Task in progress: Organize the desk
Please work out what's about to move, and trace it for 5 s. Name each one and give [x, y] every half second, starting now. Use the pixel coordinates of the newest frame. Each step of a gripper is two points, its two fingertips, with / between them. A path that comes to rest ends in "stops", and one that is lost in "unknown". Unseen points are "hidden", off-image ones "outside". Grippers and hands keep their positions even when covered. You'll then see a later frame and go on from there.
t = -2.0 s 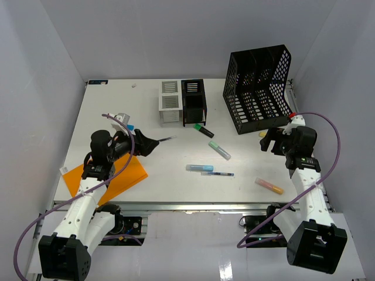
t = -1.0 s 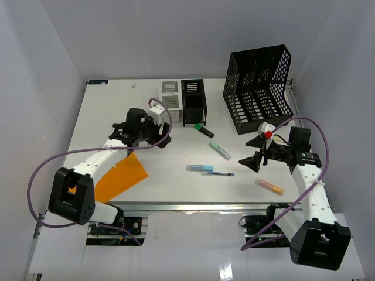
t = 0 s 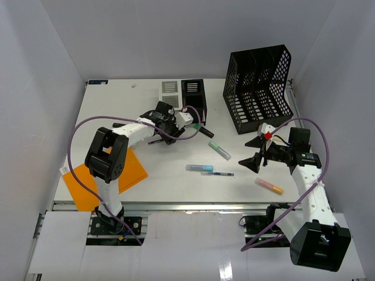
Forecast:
dark purple pen: [162, 140] [162, 140] [163, 143] [164, 145] [166, 139] [165, 109] [172, 88] [170, 94] [170, 108] stops
robot's left gripper: [171, 135]/[175, 141] [173, 134]/[177, 141] [173, 134]/[177, 140] [171, 144]/[173, 146] [174, 136]/[175, 138] [169, 96]/[170, 97] [172, 74]/[173, 75] [171, 78]/[172, 79] [161, 82]/[173, 87] [149, 125]/[160, 127] [153, 157]/[159, 151]
robot's right gripper: [238, 161]/[244, 144] [238, 161]/[244, 145] [238, 162]/[244, 145] [238, 162]/[244, 145] [238, 161]/[244, 144] [238, 161]/[245, 145] [238, 162]/[245, 145] [238, 162]/[244, 145] [235, 171]/[238, 152] [222, 184]/[223, 165] [220, 176]/[220, 170]

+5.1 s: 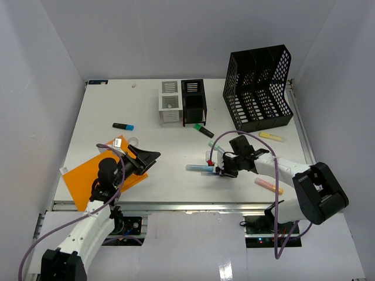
blue pen: [217, 174] [217, 174] [213, 170] [213, 166] [213, 160] [211, 155] [177, 110] hidden hidden [169, 105] [169, 105]
robot's left gripper: [155, 160]/[160, 153] [170, 172]/[174, 162] [191, 164]/[196, 155] [205, 161]/[210, 154] [211, 158]/[212, 156] [208, 154]/[210, 153] [169, 103]/[171, 103] [158, 89]/[160, 89] [160, 95]/[169, 95] [148, 104]/[167, 104] [142, 136]/[160, 140]
robot's right gripper: [220, 175]/[220, 172] [222, 181]/[222, 180] [220, 172]/[220, 171] [218, 166]/[219, 165] [217, 163]/[218, 162] [217, 169]/[220, 154] [222, 165]/[225, 149] [223, 166]/[226, 149] [223, 166]/[226, 150] [220, 171]/[223, 155] [198, 170]/[198, 153]

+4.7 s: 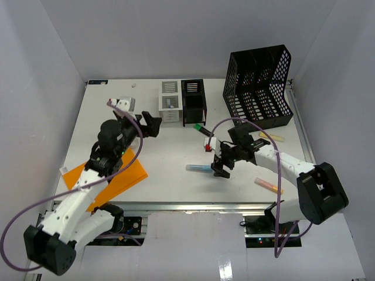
light blue highlighter: [200, 168] [200, 168] [200, 168] [200, 167] [199, 162] [202, 120] [196, 97] [194, 94] [191, 101] stops
robot's left gripper: [142, 115]/[161, 118] [142, 137]/[159, 140] [131, 135]/[150, 137] [122, 134]/[142, 134] [121, 134]/[141, 134] [121, 134]/[141, 134] [122, 134]/[142, 134] [122, 135]/[142, 135] [124, 135]/[144, 136] [137, 136]/[155, 140] [144, 137]/[161, 143]
robot's right gripper: [214, 175]/[216, 158] [196, 170]/[197, 152] [188, 175]/[186, 159] [192, 171]/[191, 161] [192, 168]/[192, 164] [193, 114]/[195, 109] [189, 82]/[193, 79] [188, 88]/[191, 85] [186, 96]/[198, 87] [210, 121]/[219, 104] [217, 156]/[228, 143]

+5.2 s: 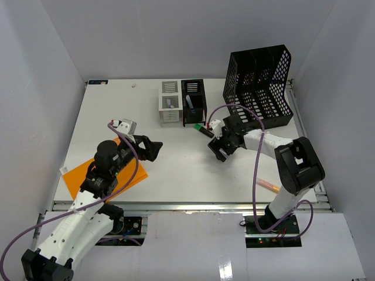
light green highlighter: [220, 150] [219, 151] [215, 152] [212, 151] [212, 150] [201, 113] [193, 85] [190, 97] [190, 102] stops
robot's left gripper: [145, 137]/[162, 143] [161, 146]/[171, 145] [182, 147]/[189, 140] [201, 145]/[208, 139] [207, 142]/[209, 141] [200, 118]/[204, 117] [189, 76]/[193, 76] [186, 88]/[196, 89] [180, 89]/[197, 92] [167, 128]/[181, 136] [169, 127]/[182, 136]
robot's right gripper: [217, 158]/[228, 146] [220, 153]/[223, 150] [214, 154]/[217, 151] [212, 155]/[213, 151] [211, 154]/[213, 150] [222, 156]/[226, 140] [227, 153]/[232, 136] [230, 151]/[236, 134] [249, 147]/[261, 133] [258, 180]/[266, 164] [260, 191]/[265, 177]

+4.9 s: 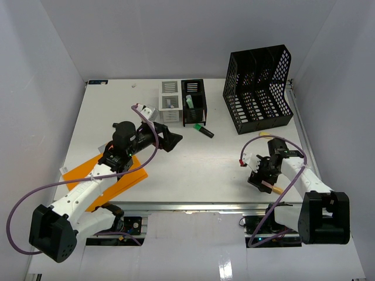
orange highlighter: [269, 186] [266, 181] [253, 155] [235, 141] [229, 139] [227, 140] [216, 135] [201, 105] hidden hidden [195, 103]
robot's left gripper: [168, 127]/[182, 136] [173, 131]/[185, 142] [184, 147]/[193, 154] [209, 141]/[221, 145] [218, 136]/[231, 139] [227, 138]/[231, 139] [225, 141]/[228, 141] [198, 102]/[202, 103] [199, 90]/[202, 90] [192, 90]/[207, 93] [188, 88]/[203, 96]
robot's right gripper: [261, 191]/[266, 175] [260, 183]/[262, 179] [245, 152]/[247, 148] [226, 131]/[229, 129] [224, 128]/[227, 127] [223, 132]/[226, 130] [222, 137]/[231, 125] [236, 146]/[243, 131] [239, 145]/[247, 130] [242, 144]/[251, 129] [257, 135]/[269, 122]

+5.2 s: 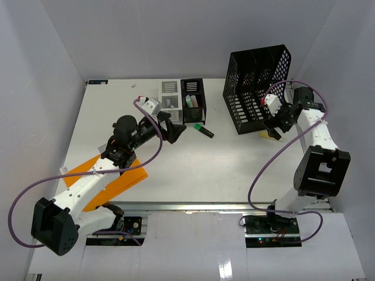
yellow highlighter: [272, 137] [272, 136] [272, 136] hidden [265, 144] [226, 142] [210, 142] [208, 142] [202, 133] [193, 107] [196, 92]
robot's left gripper: [172, 114]/[186, 126] [166, 117]/[181, 129] [165, 117]/[181, 128] [166, 117]/[181, 129] [172, 122]/[186, 133] [186, 141]/[195, 138] [196, 135]/[205, 130] [206, 134]/[208, 132] [200, 132]/[203, 131] [190, 82]/[194, 82] [194, 83]/[198, 83]
robot's right gripper: [269, 135]/[280, 122] [274, 145]/[280, 131] [274, 146]/[278, 133] [273, 143]/[275, 138] [270, 148]/[271, 144] [222, 150]/[223, 146] [210, 147]/[212, 144] [207, 146]/[209, 143] [208, 152]/[212, 140] [227, 160]/[229, 146] [228, 159]/[230, 144]

